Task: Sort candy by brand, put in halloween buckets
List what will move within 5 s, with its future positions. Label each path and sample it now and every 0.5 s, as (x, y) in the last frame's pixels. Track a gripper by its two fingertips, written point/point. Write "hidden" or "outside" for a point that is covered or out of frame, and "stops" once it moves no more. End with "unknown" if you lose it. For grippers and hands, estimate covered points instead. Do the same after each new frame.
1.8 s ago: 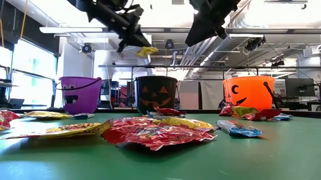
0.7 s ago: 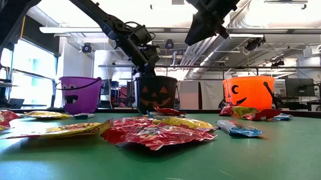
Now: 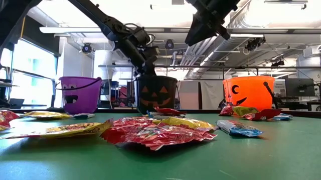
yellow and red candy packet: (4, 120) (4, 120) (4, 120) (4, 120) (4, 120) (4, 120) (4, 120) hidden hidden hidden (87, 57)
robot's left gripper: (158, 83)/(159, 82) (156, 63)/(156, 63) (141, 48)/(141, 48) (111, 32)/(111, 32) (38, 17)/(38, 17) outside outside outside outside outside (61, 66)/(61, 66)
robot's right gripper: (186, 44)/(189, 45) (182, 51)/(182, 51) (180, 62)/(180, 62) (181, 63)/(181, 63) (183, 66)/(183, 66) (185, 69)/(185, 69) (186, 70)/(186, 70) (188, 72)/(188, 72) (188, 72)/(188, 72) (187, 71)/(187, 71) (186, 70)/(186, 70)

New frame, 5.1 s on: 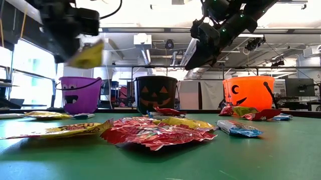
yellow and red candy packet: (87, 57) (127, 47) (147, 46) (153, 49) (154, 54) (159, 61) hidden hidden hidden hidden hidden
robot's left gripper: (79, 63)/(79, 63) (128, 47)/(128, 47) (144, 52)/(144, 52) (150, 54)/(150, 54) (148, 57)/(148, 57) (153, 64)/(153, 64) (154, 82)/(154, 82) (154, 84)/(157, 83) (157, 73)/(158, 72) (154, 59)/(154, 59) (143, 57)/(143, 57)

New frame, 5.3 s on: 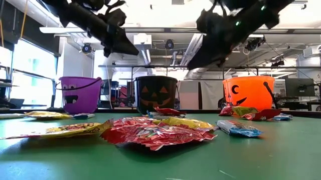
yellow and red candy packet: (62, 130) (62, 130) (62, 130) (62, 130) (60, 130) (55, 131) (59, 130) (94, 103) (126, 78) (139, 69) (142, 57)
red candy packet: (157, 136) (157, 136) (157, 136) (157, 136) (157, 136) (159, 136) (164, 136) stops
robot's left gripper: (139, 53)/(139, 53) (134, 39)/(134, 39) (127, 24)/(127, 24) (115, 14)/(115, 14) (113, 14)/(113, 14) (113, 15)/(113, 15) (114, 16)/(114, 16) (121, 16)/(121, 16) (117, 15)/(115, 10) (118, 15)/(115, 4) (110, 2)/outside
robot's right gripper: (188, 69)/(188, 69) (203, 39)/(202, 47) (144, 35)/(149, 56) (78, 89)/(96, 95) (101, 132)/(111, 121) (91, 153)/(98, 139) (91, 147)/(91, 146) (112, 69)/(112, 69) (128, 49)/(128, 49) (143, 43)/(143, 43) (146, 31)/(146, 31)

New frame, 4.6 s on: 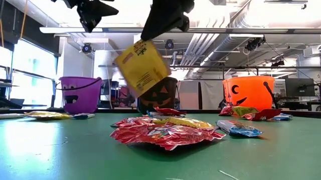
yellow and red candy packet: (142, 67) (142, 54) (143, 41) (143, 31) (144, 32) (145, 33) (146, 34) (147, 35) (148, 36) (149, 37) (153, 40)
robot's left gripper: (117, 11)/(115, 0) (109, 2)/outside stops
robot's right gripper: (144, 40)/(144, 40) (145, 31)/(145, 31) (142, 17)/(142, 17) (145, 15)/(145, 15) (145, 16)/(145, 16) (146, 17)/(146, 17) (147, 18)/(147, 18) (147, 18)/(147, 18) (148, 20)/(148, 20) (150, 22)/(150, 22) (154, 27)/(154, 27)

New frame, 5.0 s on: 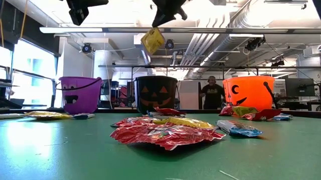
yellow and red candy packet: (153, 40) (160, 48) (154, 65) hidden hidden hidden hidden hidden hidden hidden hidden
robot's right gripper: (154, 27)/(154, 27) (160, 37)/(160, 37) (156, 53)/(156, 53) (156, 61)/(156, 61) (156, 60)/(159, 61) (161, 51)/(162, 52) (157, 42)/(157, 42) (153, 35)/(153, 35) (148, 29)/(148, 29) (137, 37)/(137, 37) (133, 47)/(133, 47)

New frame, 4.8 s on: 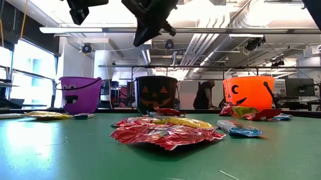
robot's right gripper: (135, 45)/(135, 45) (127, 50)/(127, 50) (140, 49)/(140, 49) (143, 38)/(143, 38) (143, 38)/(143, 38) (143, 38)/(143, 38) (143, 38)/(143, 38) (143, 37)/(143, 37) (158, 34)/(159, 34) (175, 32)/(176, 34) (175, 29)/(177, 39)

